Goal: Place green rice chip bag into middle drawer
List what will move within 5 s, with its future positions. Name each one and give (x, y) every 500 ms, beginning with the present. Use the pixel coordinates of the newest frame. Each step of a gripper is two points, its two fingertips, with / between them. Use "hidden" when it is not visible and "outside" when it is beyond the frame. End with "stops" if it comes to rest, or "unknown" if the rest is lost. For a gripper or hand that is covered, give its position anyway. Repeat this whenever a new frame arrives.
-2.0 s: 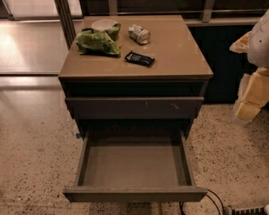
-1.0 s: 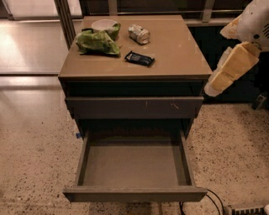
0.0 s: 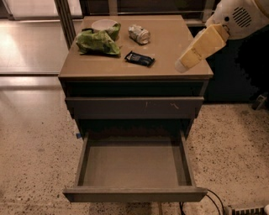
robot gripper: (179, 68)/(206, 24) (160, 66)/(192, 26) (142, 60)/(172, 28) (133, 54)/(160, 25) (123, 50)/(144, 26) (113, 47)/(130, 28) (109, 47)/(128, 29) (105, 47)/(123, 29) (100, 48)/(119, 30) (96, 49)/(115, 31) (92, 49)/(111, 32)

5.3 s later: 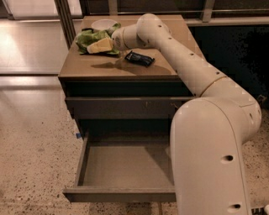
green rice chip bag: (98, 41) (94, 41) (93, 41) (94, 40) (90, 41) (85, 41) (86, 56) (89, 78) (92, 101) (114, 116) (129, 129)
robot gripper: (89, 50)/(109, 32) (88, 49)/(102, 35) (91, 46)/(98, 38) (96, 43)/(98, 40) (95, 43)/(97, 40) (92, 43)/(94, 40) (93, 57)/(94, 54) (94, 79)/(96, 75) (96, 101)/(97, 97) (116, 115)/(117, 111) (130, 129)/(130, 126)

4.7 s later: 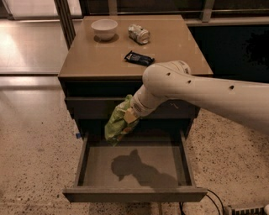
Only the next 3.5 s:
green rice chip bag: (121, 121) (129, 133) (132, 143) (128, 150) (124, 154) (121, 156) stops
robot gripper: (123, 120)/(124, 116) (131, 132)/(131, 129) (133, 142)/(133, 139) (130, 148)/(130, 145) (127, 153)/(127, 150) (124, 156)/(124, 153) (122, 157)/(122, 154) (117, 160)/(122, 150)

